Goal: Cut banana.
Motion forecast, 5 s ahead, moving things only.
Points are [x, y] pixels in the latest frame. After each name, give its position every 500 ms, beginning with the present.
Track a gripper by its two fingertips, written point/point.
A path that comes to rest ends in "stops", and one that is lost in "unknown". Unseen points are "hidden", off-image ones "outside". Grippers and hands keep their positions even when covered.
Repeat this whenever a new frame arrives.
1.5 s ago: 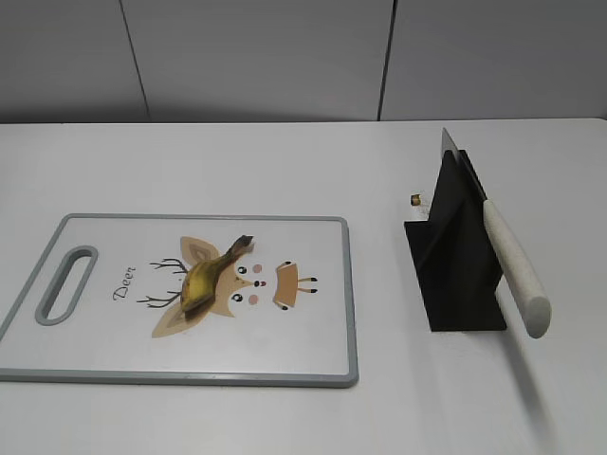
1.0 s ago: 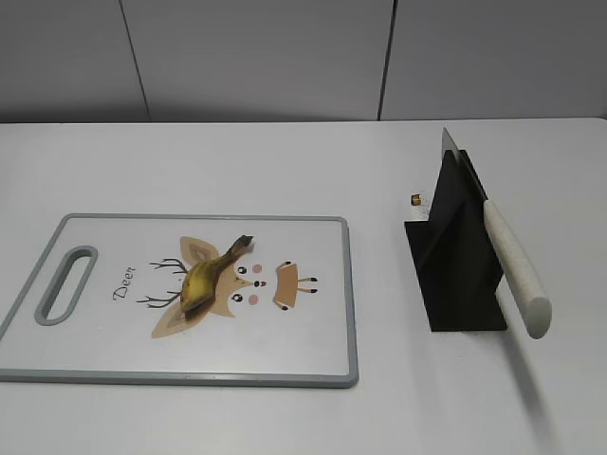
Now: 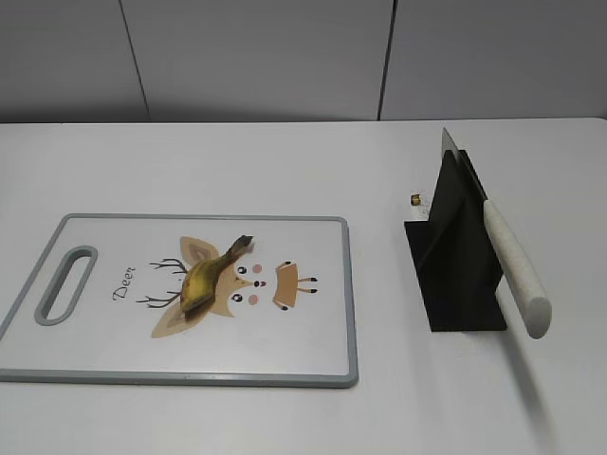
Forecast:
robot's right gripper: outside outside outside outside outside [583, 212]/outside [534, 222]/outside [514, 250]/[590, 237] [495, 283]/[565, 269] [495, 288]/[543, 279] [495, 285]/[541, 276]

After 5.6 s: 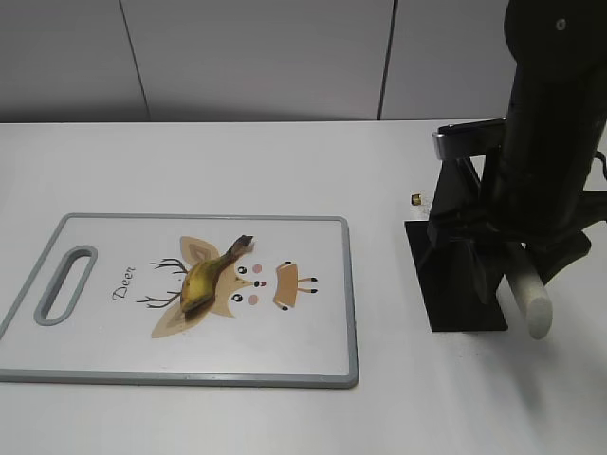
white-handled knife: [494, 227] [498, 225] [502, 223] [507, 213] [514, 170] [520, 127] [518, 66] [476, 32] [411, 58] [347, 88] [283, 118]
robot's left gripper: outside outside outside outside outside outside outside outside outside outside [85, 98]/[79, 155]
robot's right gripper: [494, 291]/[535, 285] [504, 295]/[528, 292] [508, 296]/[527, 294] [519, 274]/[539, 272] [528, 245]/[549, 243] [533, 163]/[555, 162] [542, 86]/[564, 85] [526, 56]/[542, 48] [463, 91]/[469, 77] [395, 128]/[394, 114] [346, 150]/[343, 138]

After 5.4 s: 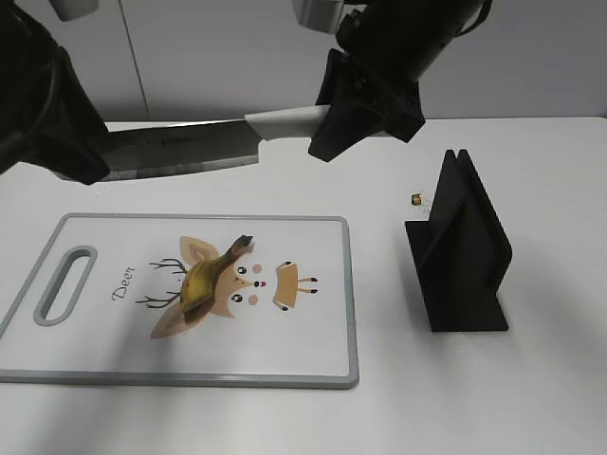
white-handled knife: [231, 141] [232, 165] [233, 189] [243, 227] [250, 243] [248, 254] [244, 256] [242, 259] [242, 262] [240, 267] [240, 267]
robot's left gripper: [105, 128]/[99, 179] [98, 156]/[98, 158] [111, 193]/[111, 193] [129, 237]/[129, 237] [141, 254]/[141, 254] [140, 270]/[140, 270] [139, 272]/[139, 273] [140, 271]/[140, 271] [144, 278]/[144, 278] [142, 285]/[142, 286] [143, 292]/[143, 293]
robot's right gripper: [323, 152]/[321, 140] [316, 152]/[315, 140] [324, 192]/[322, 181] [329, 236]/[328, 225] [328, 250]/[327, 239] [325, 255]/[325, 244] [323, 259]/[322, 247] [321, 263]/[321, 250] [322, 267]/[322, 254] [322, 276]/[321, 264] [321, 275]/[320, 262]

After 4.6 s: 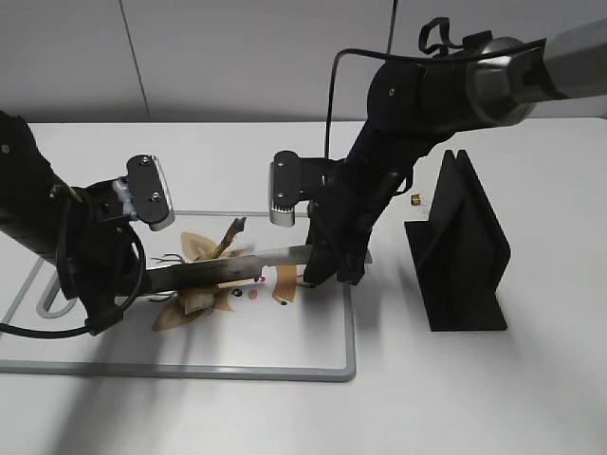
white-handled knife: [240, 268] [240, 266] [243, 269] [245, 270] [245, 271] [244, 260] [242, 238] [239, 207] [235, 153] [252, 151] [264, 137]
small banana: [207, 272] [207, 270] [207, 272] [207, 273] [206, 273] [206, 278] [206, 287] [207, 294] stops
robot's left gripper: [142, 286]/[142, 286] [143, 294]/[144, 294] [147, 300]/[147, 301] [149, 302]/[149, 303] [149, 306]/[149, 307] [149, 305]/[149, 306] [140, 293]/[140, 293] [124, 249]/[124, 249] [100, 175]/[100, 175] [85, 136]/[83, 184] outside/[32, 100]
robot's right gripper: [322, 276]/[321, 263] [320, 274]/[320, 261] [322, 280]/[321, 268] [322, 278]/[321, 267] [323, 280]/[321, 270] [325, 280]/[324, 269] [324, 253]/[322, 241] [324, 213]/[322, 200] [326, 153]/[323, 139] [344, 146]/[341, 133] [359, 138]/[358, 126]

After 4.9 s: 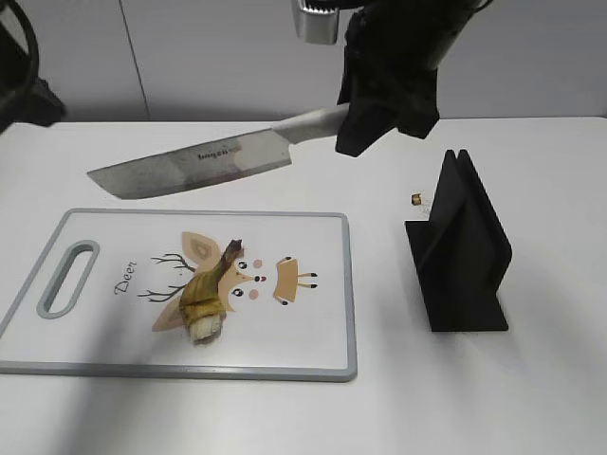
white-handled knife: [254, 150] [317, 71] [403, 84] [478, 116] [538, 114] [548, 118] [524, 135] [503, 157] [493, 177] [487, 196] [489, 211]
robot's left gripper: [25, 62]/[54, 118] outside outside outside stops
robot's right gripper: [354, 145]/[351, 132] [371, 89]/[380, 80] [431, 110]/[447, 106] [497, 155]/[517, 154] [567, 144]/[590, 145] [574, 143]/[597, 144] [518, 168]/[539, 167] [505, 187]/[524, 186] [493, 210]/[512, 209] [495, 229]/[513, 227] [502, 241]/[530, 239]

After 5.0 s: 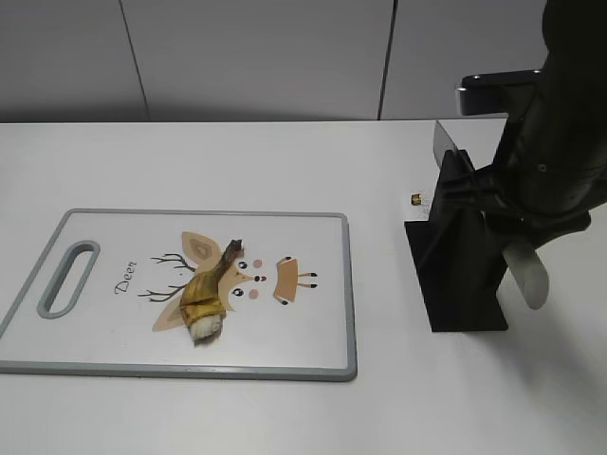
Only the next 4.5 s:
robot's right gripper: [502, 241]/[530, 239] [486, 233]/[566, 225] [524, 140]/[604, 119] outside outside outside stops

